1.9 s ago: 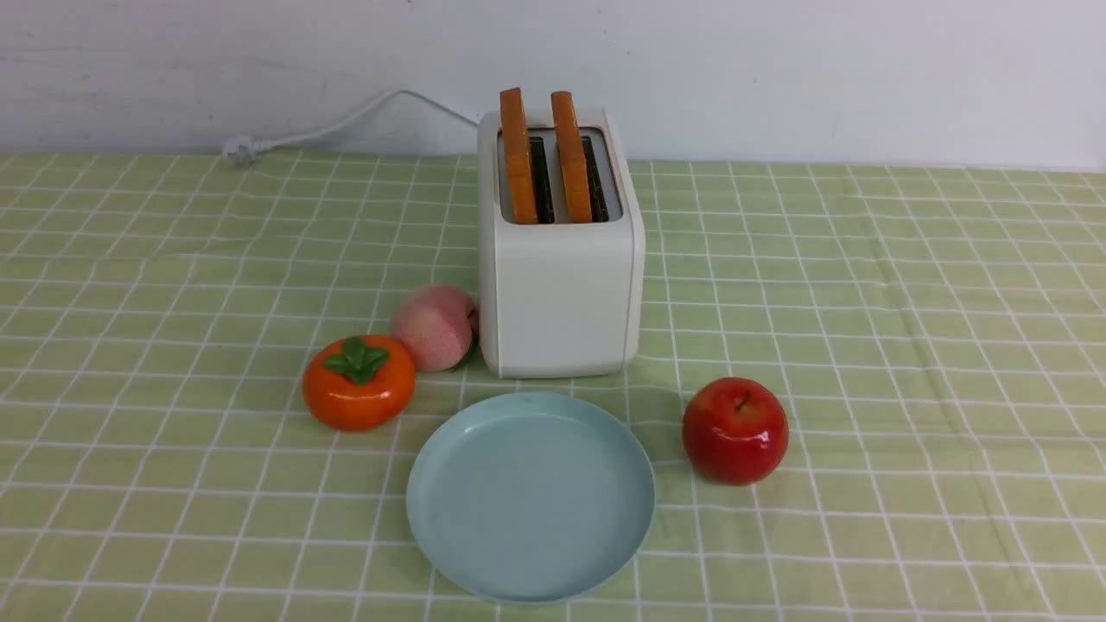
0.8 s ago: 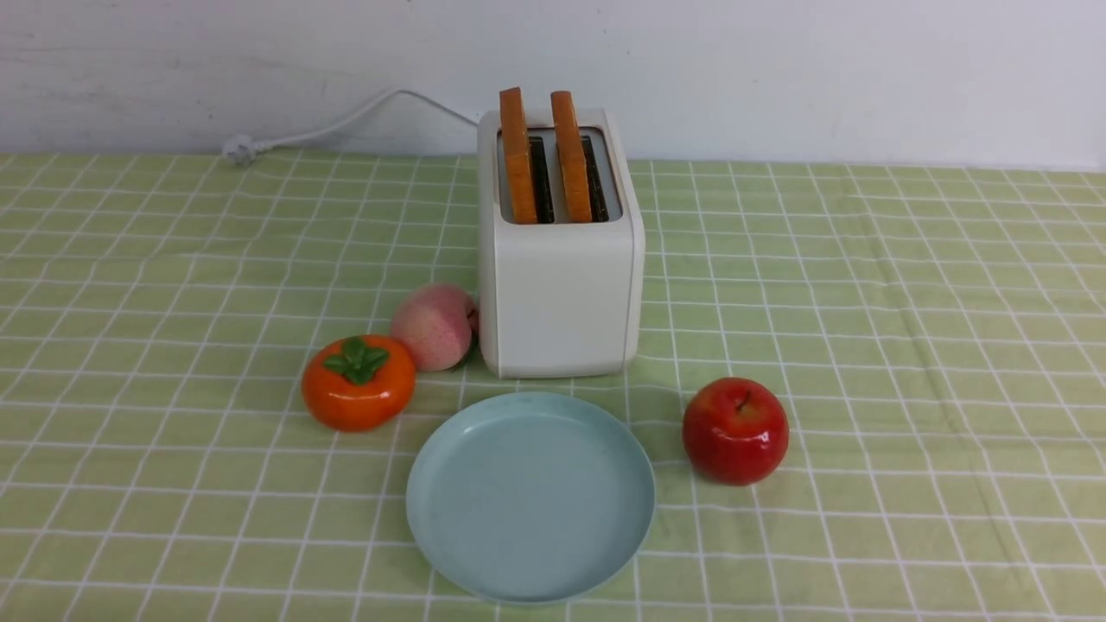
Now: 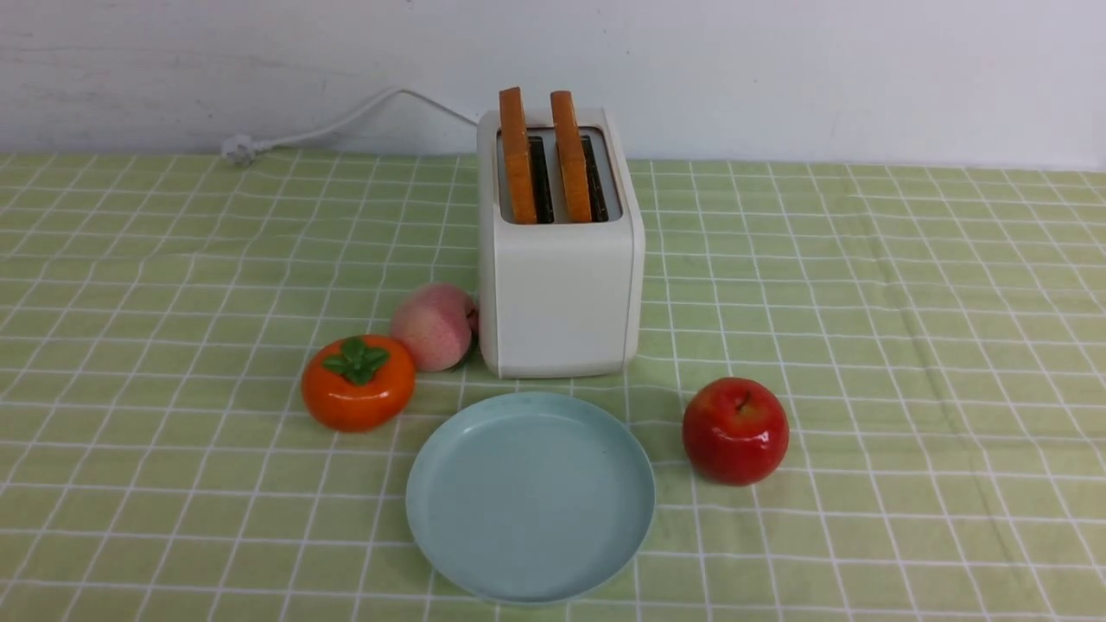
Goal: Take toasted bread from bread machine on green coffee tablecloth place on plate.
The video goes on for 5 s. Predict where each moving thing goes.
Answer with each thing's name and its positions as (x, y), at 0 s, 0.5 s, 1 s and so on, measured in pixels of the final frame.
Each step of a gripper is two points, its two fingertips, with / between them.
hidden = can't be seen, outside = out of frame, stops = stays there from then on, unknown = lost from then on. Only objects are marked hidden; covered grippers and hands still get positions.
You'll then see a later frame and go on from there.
toast slice: (520, 176) (520, 176) (520, 176) (520, 176) (520, 176) (520, 176) (520, 176) (521, 176) (525, 176) (522, 176) (534, 202)
robot's left gripper: outside outside (179, 119)/(179, 119) (410, 152)/(410, 152) (410, 135)/(410, 135) (453, 218)/(471, 219) (507, 191)/(563, 196) (500, 169)/(549, 172) (519, 173)/(556, 177) (519, 161)/(532, 162) outside

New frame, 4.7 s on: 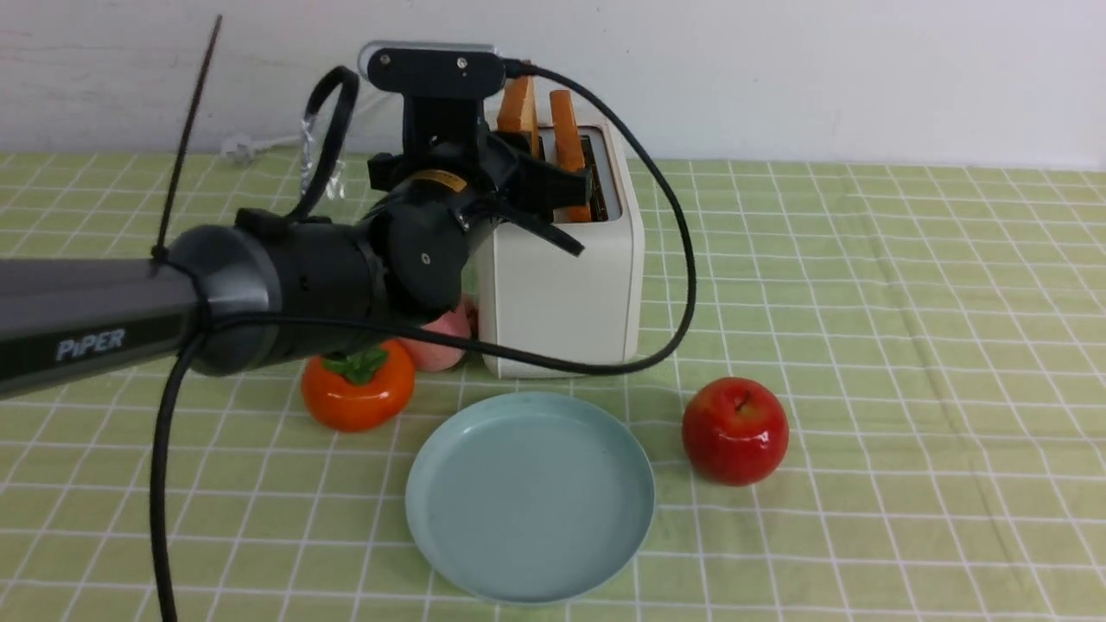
toast slice: (520, 154) (543, 234) (565, 315) (579, 420) (543, 442) (527, 438) (550, 458) (565, 466) (547, 452) (528, 481) (518, 496)
robot's left gripper: (516, 136)/(529, 137) outside (523, 197)/(539, 197) (533, 363)/(546, 363) (433, 377)/(444, 375) (492, 408)/(502, 404) (514, 446)/(522, 441) (511, 428)/(519, 423) (481, 407)/(489, 403) (461, 442)/(497, 428) (411, 377)/(482, 367)

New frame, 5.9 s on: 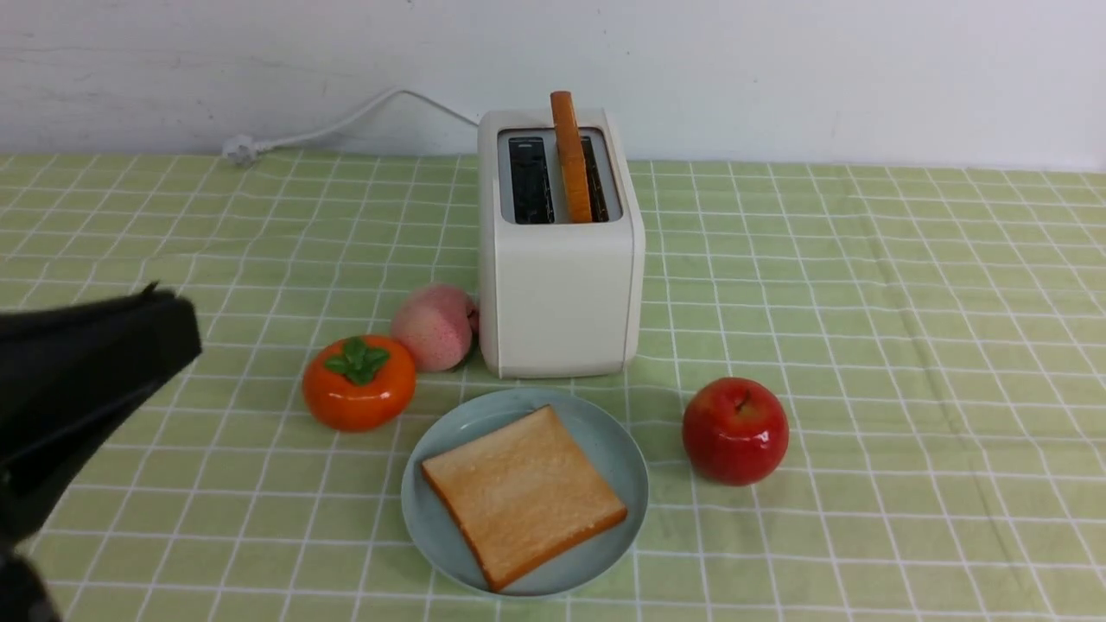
toast slice: (572, 176) (572, 176) (572, 176) (572, 176) (572, 175) (571, 167) (583, 76) (578, 125) (556, 297) (533, 442) (481, 443)
robot's left gripper: (192, 322)/(192, 322) (118, 565)/(118, 565) (113, 557)/(113, 557) (114, 555)/(114, 555) (116, 558)/(116, 558) (117, 558)/(117, 559) (116, 558)/(118, 560) (115, 557)/(119, 561) (114, 556)/(120, 562) (114, 556)/(120, 562) outside
robot's right gripper: outside (879, 367)/(880, 367) (645, 222)/(655, 217) (518, 145)/(583, 123) (547, 159)/(577, 149) (557, 153)/(568, 149) outside (652, 95)/(663, 91) (560, 311)/(569, 309) (538, 344)/(547, 347) (497, 357)/(505, 361)

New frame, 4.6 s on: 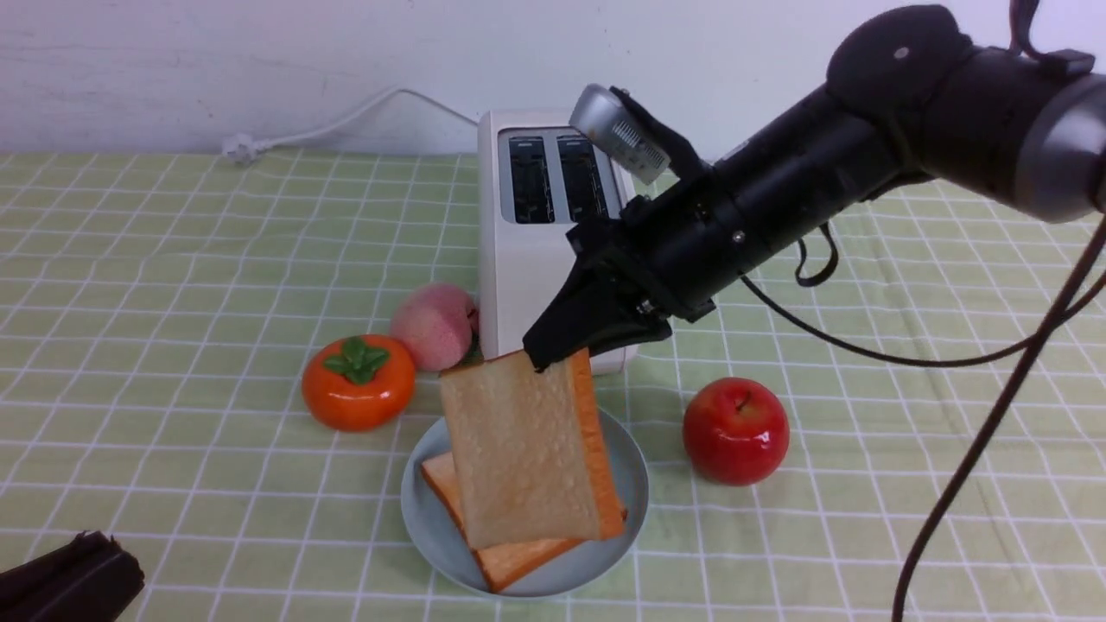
toast slice: (529, 447) (482, 443) (495, 457) (517, 486) (520, 494) stops
robot's left gripper: (114, 556)/(120, 562) outside outside outside outside stops
robot's right gripper: (534, 349)/(542, 352) (497, 361)/(505, 365) (510, 365)/(520, 370) (592, 357)/(642, 362) (843, 221)/(851, 220) outside outside outside outside stops

